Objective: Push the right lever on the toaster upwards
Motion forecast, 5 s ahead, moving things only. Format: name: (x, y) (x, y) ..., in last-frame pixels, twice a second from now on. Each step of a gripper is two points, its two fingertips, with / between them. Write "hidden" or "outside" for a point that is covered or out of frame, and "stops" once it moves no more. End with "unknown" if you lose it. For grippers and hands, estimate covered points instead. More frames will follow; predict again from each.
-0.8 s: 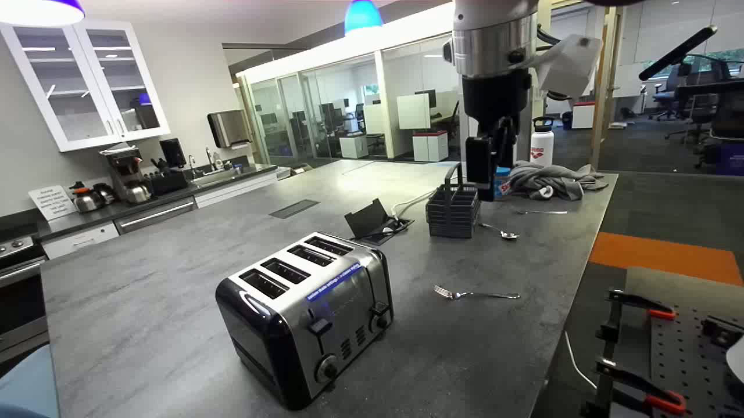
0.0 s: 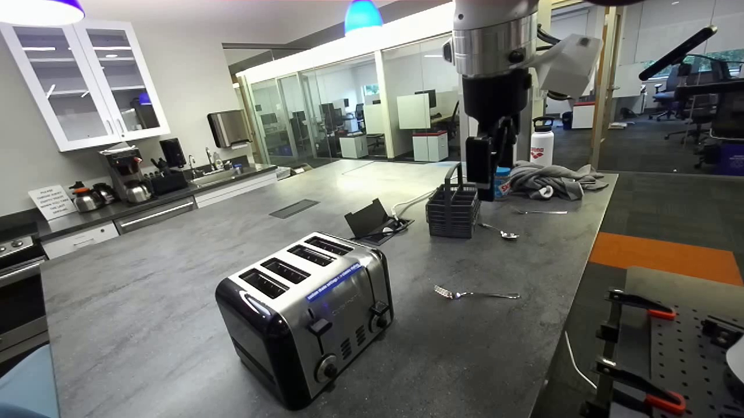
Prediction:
gripper: (502, 167)/(485, 198) (490, 178)/(472, 208) (447, 228)/(423, 261) (429, 278)/(403, 312) (424, 294)/(398, 328) (403, 302)/(384, 324) (380, 319)/(377, 321) (390, 337)/(390, 337) (393, 343)/(392, 343) (386, 347)/(386, 347) (378, 351)/(377, 352)

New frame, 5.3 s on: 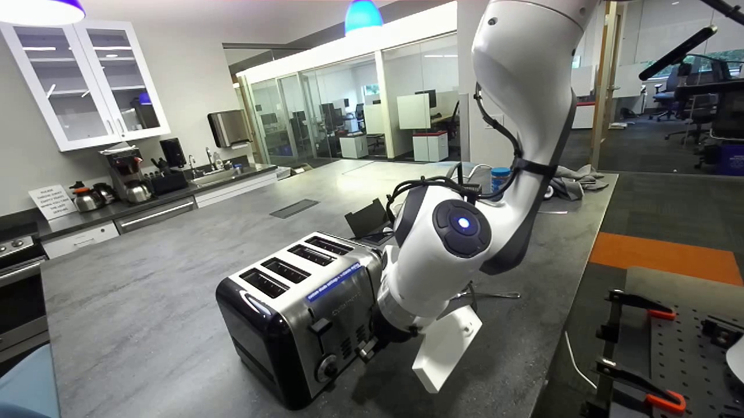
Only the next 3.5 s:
black toaster lever: (379, 308) hidden hidden hidden hidden hidden hidden (373, 284)
gripper: (373, 350)/(373, 351) (371, 348)/(371, 348) (371, 349)/(371, 349) (368, 345)/(368, 346) (370, 346)/(370, 347) (369, 346)/(369, 347) (373, 351)/(372, 352) (385, 329)/(385, 330)

